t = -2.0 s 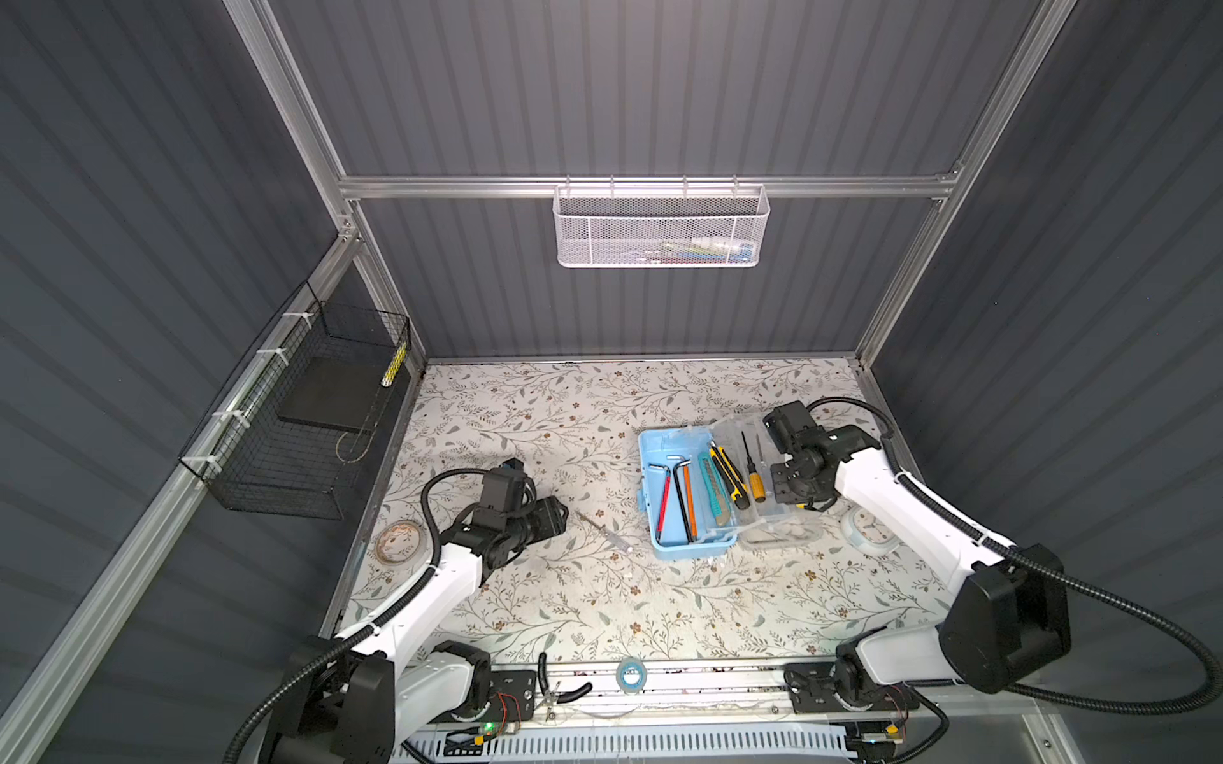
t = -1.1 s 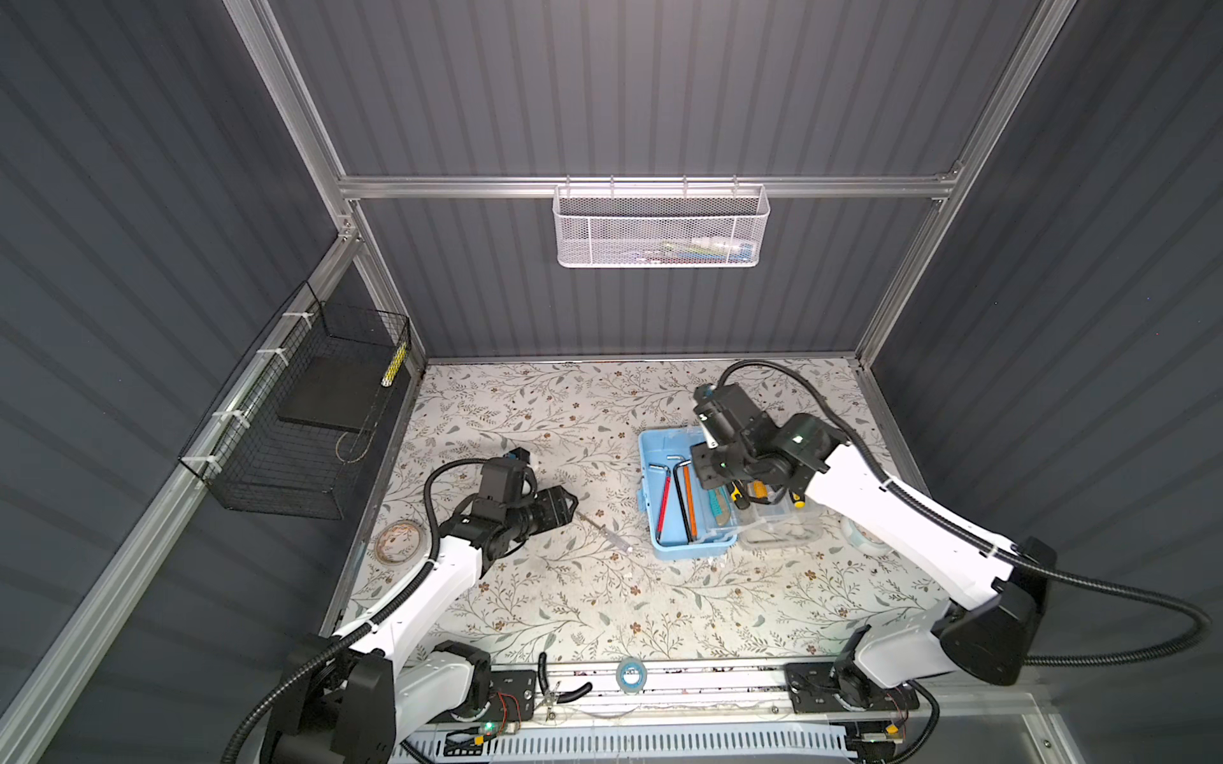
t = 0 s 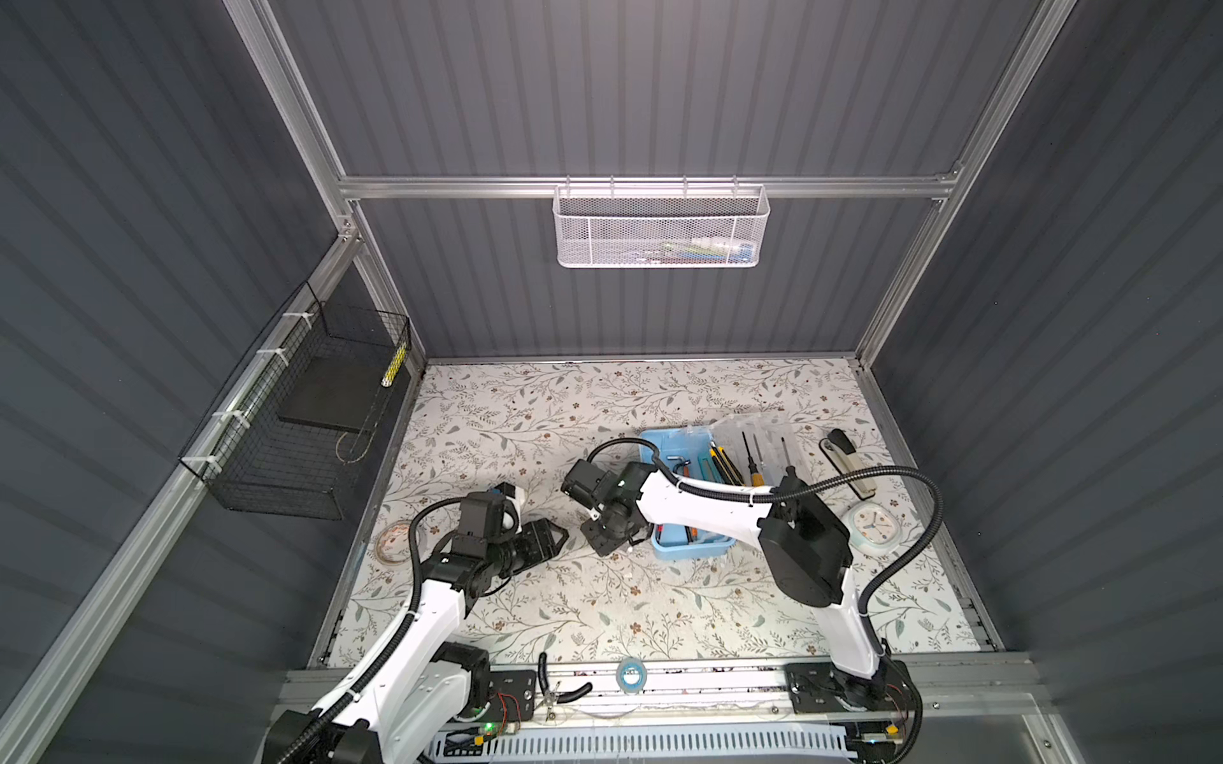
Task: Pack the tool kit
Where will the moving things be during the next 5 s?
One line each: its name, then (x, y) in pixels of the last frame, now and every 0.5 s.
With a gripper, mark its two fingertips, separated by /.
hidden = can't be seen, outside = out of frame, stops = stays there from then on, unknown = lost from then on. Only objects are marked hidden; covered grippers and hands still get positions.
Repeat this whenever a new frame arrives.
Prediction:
clear-handled screwdriver: hidden hidden hidden hidden (634, 451) (774, 437) (776, 455) (778, 467) stops
robot's left gripper: (542, 546)/(566, 535) (542, 547)/(566, 535) (543, 546)/(567, 534) (542, 545)/(566, 534) (553, 496)/(578, 487) (595, 480)/(622, 477) (601, 474)/(628, 472) (603, 473)/(630, 471) (609, 459)/(636, 458) (618, 452)/(644, 451) (626, 448)/(650, 447)
robot's right gripper: (599, 543)/(612, 534) (605, 542)/(616, 534) (605, 545)/(614, 538) (606, 544)/(612, 540) (642, 487)/(649, 483) (774, 468)/(783, 467) (783, 476)/(791, 475) (776, 468)/(798, 466) (831, 482)/(856, 491) (832, 522)/(851, 541) (808, 532)/(823, 549)

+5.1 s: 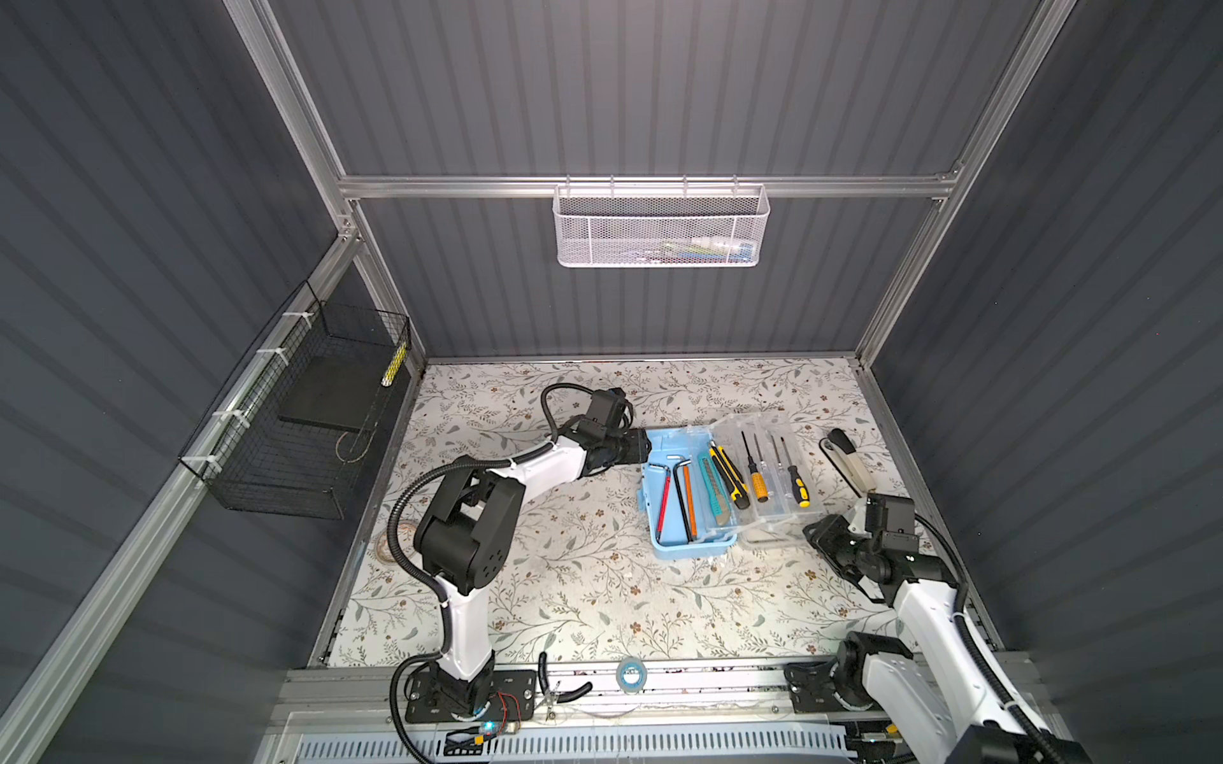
blue toolbox with clear lid: (726, 485) (726, 485) (722, 485) (715, 487) (711, 487) (706, 483) (700, 479) (685, 474) stops
clear-handled screwdriver: (780, 470) (780, 470) (778, 470) (770, 476) (767, 477) (752, 470) (735, 462) (703, 453) hidden hidden hidden
robot's left gripper: (628, 448)/(651, 447) (635, 450)/(651, 448) (639, 445)/(645, 444) (638, 443)/(642, 442) (637, 441)/(640, 441) (637, 441)/(641, 441) (633, 440)/(636, 439) (629, 440)/(632, 439) (638, 446)/(641, 445) (608, 449)/(635, 441) (568, 430)/(612, 419)
robot's right gripper: (806, 530)/(821, 547) (797, 529)/(811, 545) (797, 527)/(810, 541) (796, 527)/(803, 534) (793, 528)/(798, 532) (799, 518)/(803, 520) (790, 488)/(793, 488) (742, 455)/(748, 455) (669, 450)/(697, 447) (682, 450)/(710, 450) (676, 459)/(702, 460)

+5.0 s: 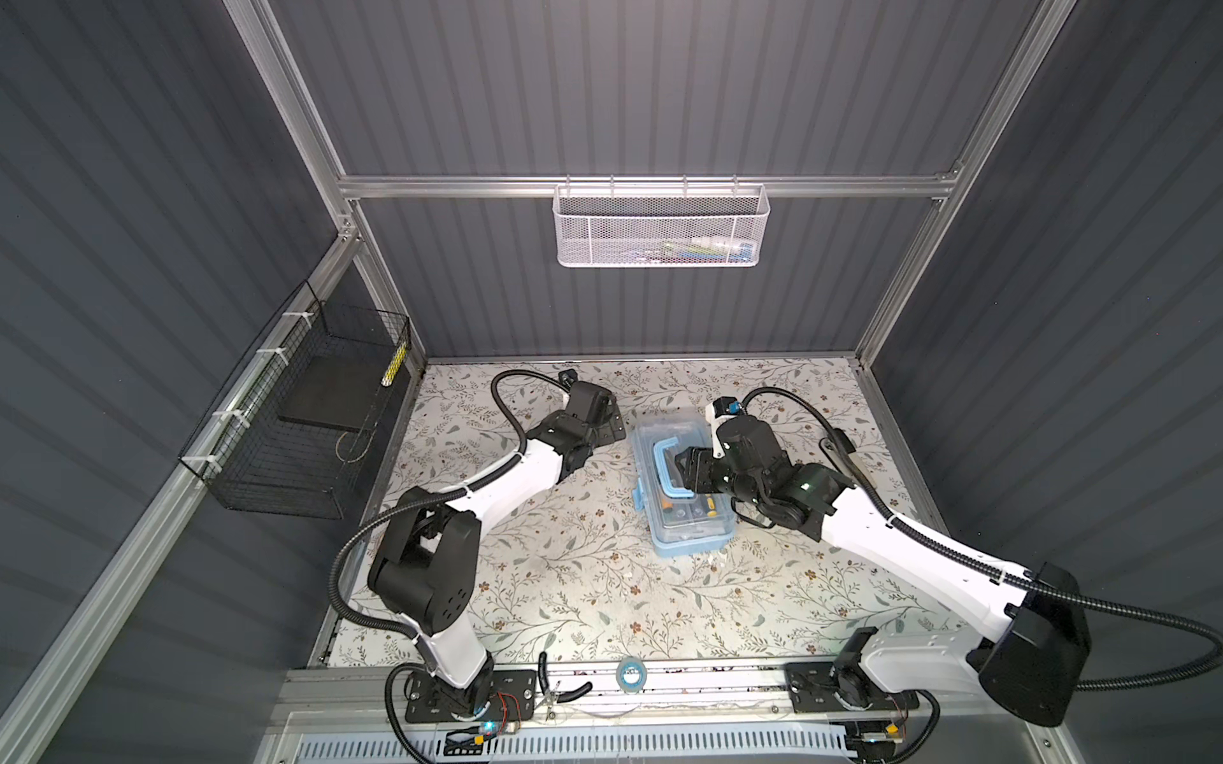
robot's left gripper: (569, 429)/(613, 418) (543, 495)/(588, 489) (550, 531)/(594, 529) (581, 527)/(625, 534) (597, 520)/(637, 529) (604, 508)/(644, 514) (598, 503)/(639, 507) (592, 498)/(633, 501) (585, 486)/(625, 487) (594, 482)/(631, 484) (600, 480)/(635, 481)

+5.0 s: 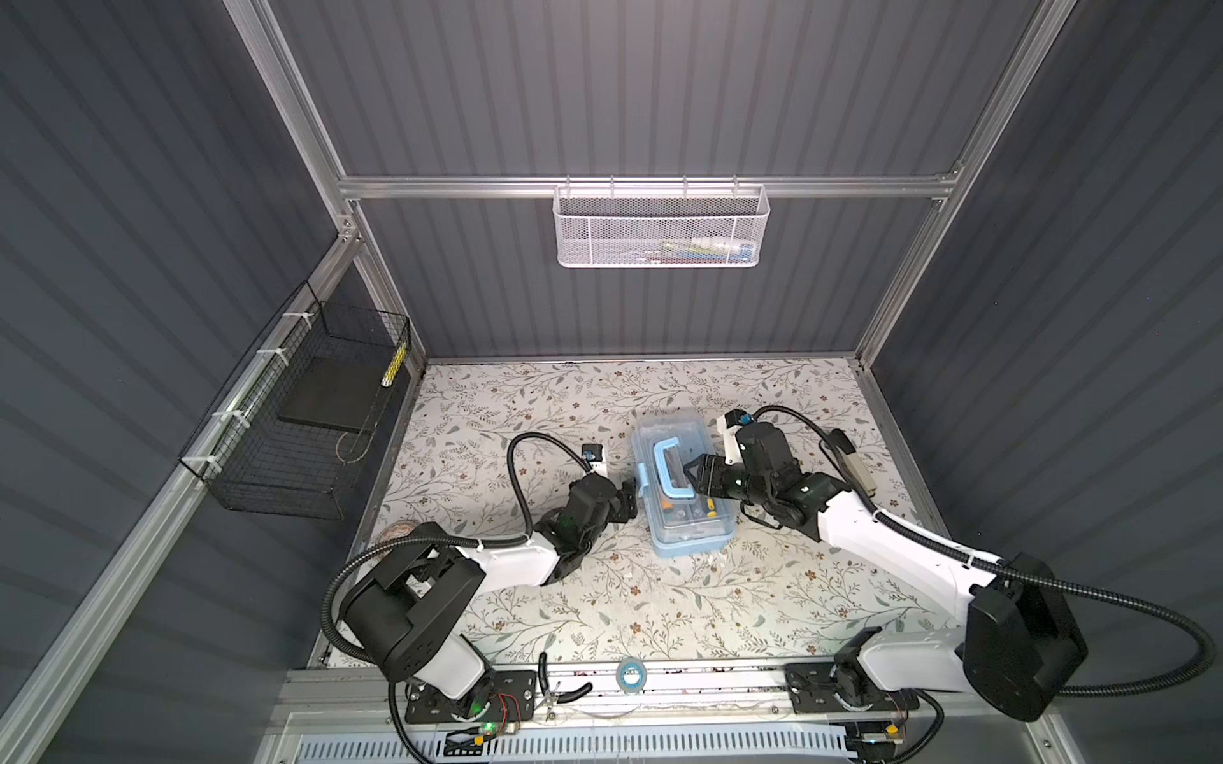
robot's left gripper: (600, 480)/(635, 481) (607, 480)/(637, 480) (613, 476)/(641, 474) (630, 483)/(646, 482) (630, 481)/(646, 481) (634, 480)/(647, 479) (643, 479)/(657, 479) stops

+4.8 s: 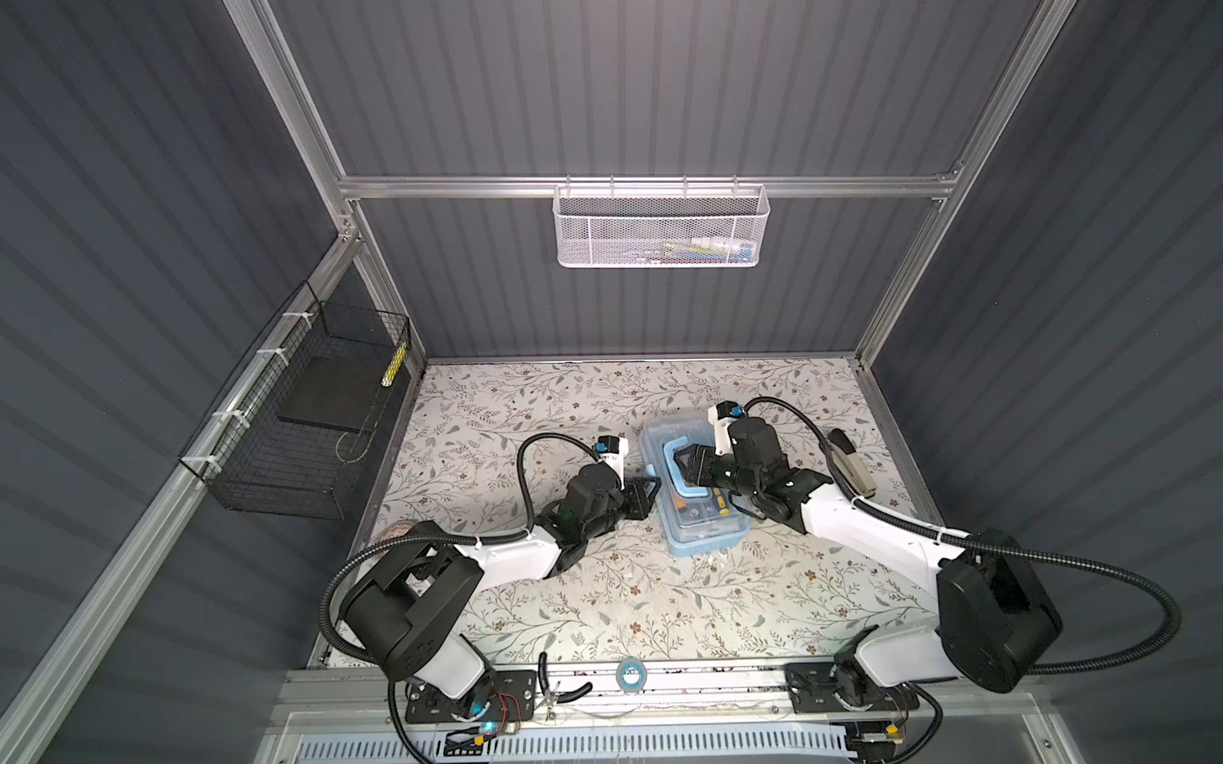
robot's right gripper: (674, 459)/(695, 461) (674, 459)/(695, 461) (672, 456)/(692, 458) (671, 456)/(692, 458) (670, 471)/(689, 473) (673, 471)/(689, 474) (671, 469)/(688, 474) (671, 467)/(687, 473) (670, 465)/(685, 470) (671, 462)/(686, 469) (688, 476)/(707, 484)

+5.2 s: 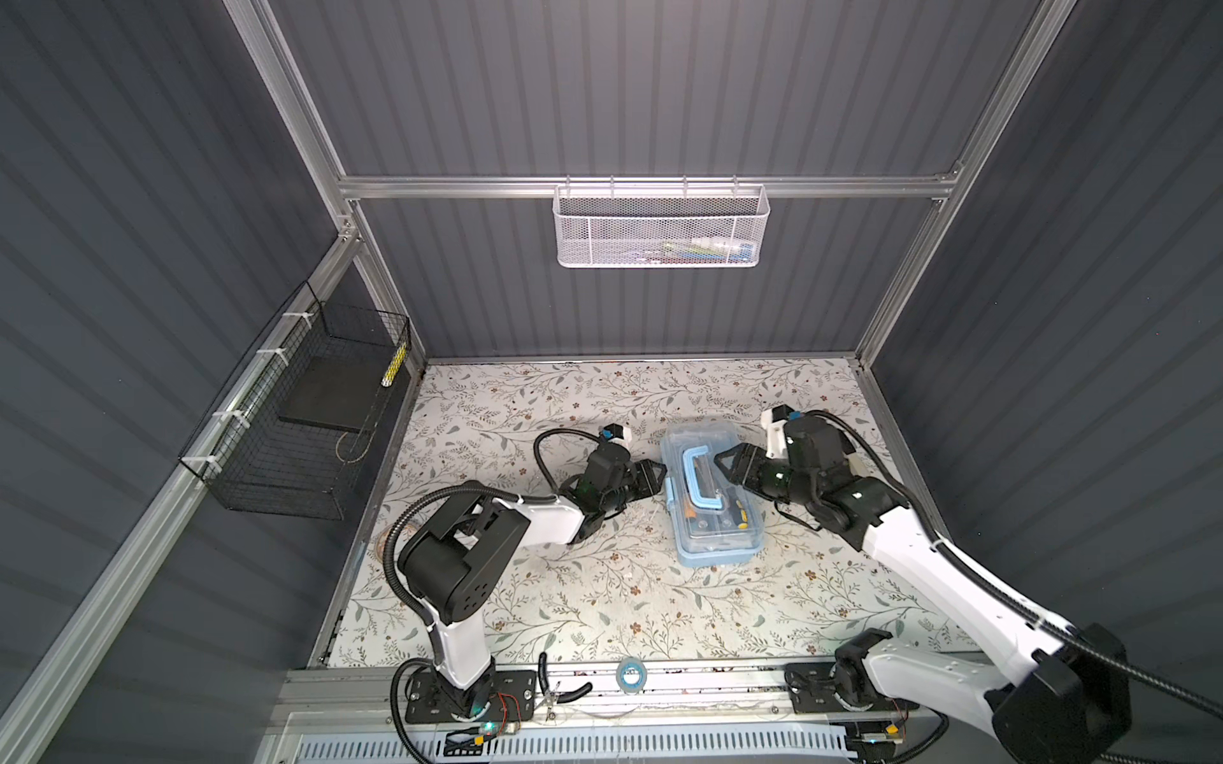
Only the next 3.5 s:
robot's left gripper: (649, 473)/(665, 468) (600, 451)/(630, 448) (524, 451)/(573, 453) (461, 474)/(508, 464) stops
robot's right gripper: (715, 459)/(734, 469) (774, 464)/(802, 477) (785, 474)/(828, 489) (786, 465)/(833, 477) (798, 456)/(849, 467) (796, 451)/(845, 460) (792, 470)/(840, 474) (805, 446)/(853, 455)

